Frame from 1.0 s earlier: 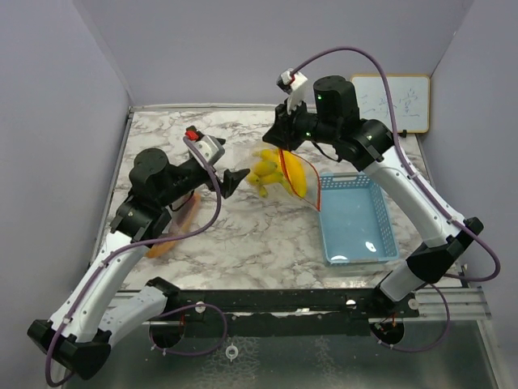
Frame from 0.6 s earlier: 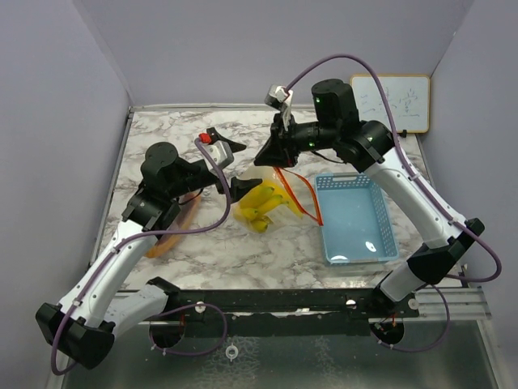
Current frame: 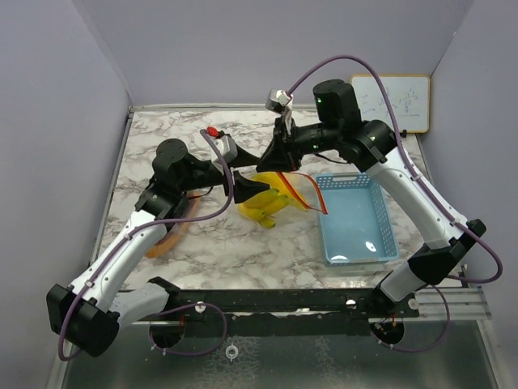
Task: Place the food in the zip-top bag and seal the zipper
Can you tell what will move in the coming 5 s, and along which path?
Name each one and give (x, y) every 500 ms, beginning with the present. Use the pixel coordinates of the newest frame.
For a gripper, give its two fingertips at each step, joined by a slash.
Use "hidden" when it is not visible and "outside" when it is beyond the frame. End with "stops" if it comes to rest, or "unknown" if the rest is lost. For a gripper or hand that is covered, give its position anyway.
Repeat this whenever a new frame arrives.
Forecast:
clear zip-top bag with red zipper: (280, 197) (279, 193) (278, 190) (278, 189) (278, 189) (278, 189) (278, 189) (285, 193) (283, 198) (271, 190) (266, 182)
yellow banana bunch: (269, 199) (267, 200) (267, 200) (267, 199) (267, 199) (266, 199) (266, 199) (276, 196) (273, 202) (260, 195) (256, 188)
robot's left gripper: (264, 162)/(270, 185) (272, 170)/(272, 170) (272, 171)/(272, 171) (272, 169)/(272, 169) (272, 169)/(272, 169) (272, 170)/(272, 170) (272, 169)/(272, 169) (270, 162)/(274, 175) (274, 173)/(274, 173) (270, 161)/(270, 161) (257, 149)/(257, 149)
robot's right gripper: (256, 168)/(256, 166) (258, 162)/(259, 160) (275, 154)/(282, 130) (266, 159)/(272, 141) (270, 155)/(274, 144) (268, 158)/(274, 144) (267, 155)/(268, 152) (267, 165)/(267, 163) (268, 168)/(268, 166) (271, 164)/(271, 162) (284, 172)/(285, 170)

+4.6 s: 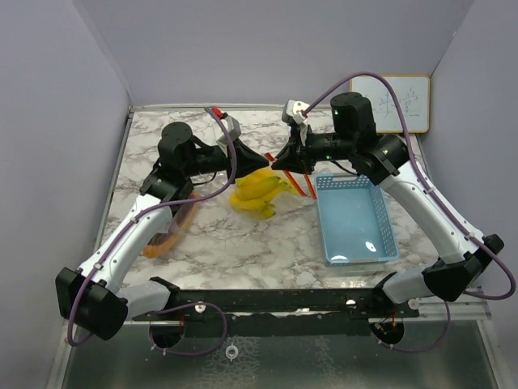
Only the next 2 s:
clear zip-top bag with red zipper: (268, 188) (265, 180) (261, 173) (243, 171) (226, 177)
yellow banana bunch: (257, 193) (256, 187) (253, 181) (239, 176) (226, 179)
robot's left gripper: (268, 159)/(268, 159) (256, 147)/(256, 147) (244, 135)/(244, 135) (239, 137)/(239, 137) (228, 142)/(248, 146)
robot's right gripper: (273, 165)/(273, 162) (287, 175)/(287, 173) (297, 187)/(298, 185) (300, 193)/(311, 182) (295, 178)/(314, 166)

